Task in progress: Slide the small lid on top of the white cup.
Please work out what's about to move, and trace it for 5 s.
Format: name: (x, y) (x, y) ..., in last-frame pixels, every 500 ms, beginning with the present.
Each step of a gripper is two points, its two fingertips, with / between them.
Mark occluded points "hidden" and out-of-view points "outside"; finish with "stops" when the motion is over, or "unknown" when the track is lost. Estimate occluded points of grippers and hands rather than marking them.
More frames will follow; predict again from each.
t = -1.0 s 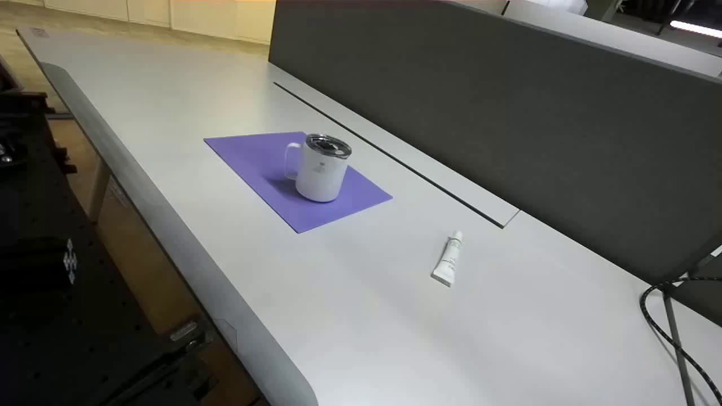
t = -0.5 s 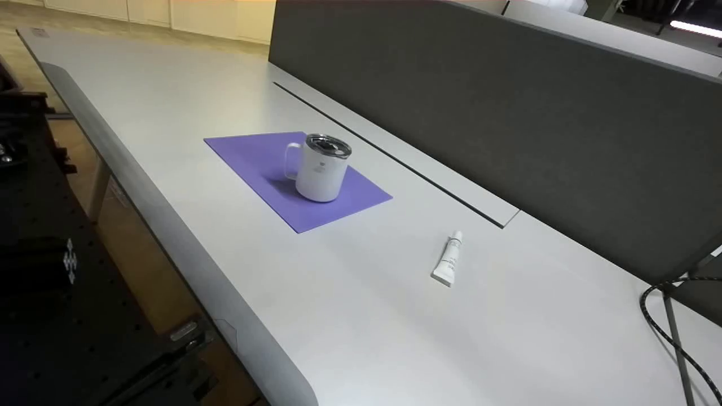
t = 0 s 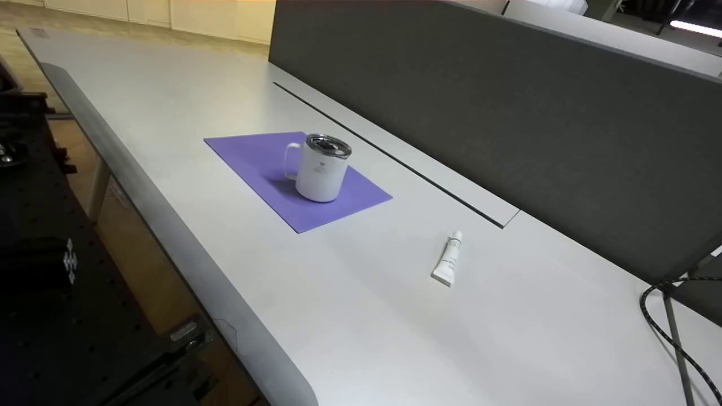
black robot gripper: outside (334, 58)/(346, 61) (348, 94)/(353, 97) (350, 105)/(353, 107) (343, 115)/(345, 118) (334, 135)/(337, 137) (333, 144)/(335, 147) (333, 146)/(335, 149) (331, 146)/(333, 148) (332, 144)/(335, 147) (347, 115)/(352, 118)

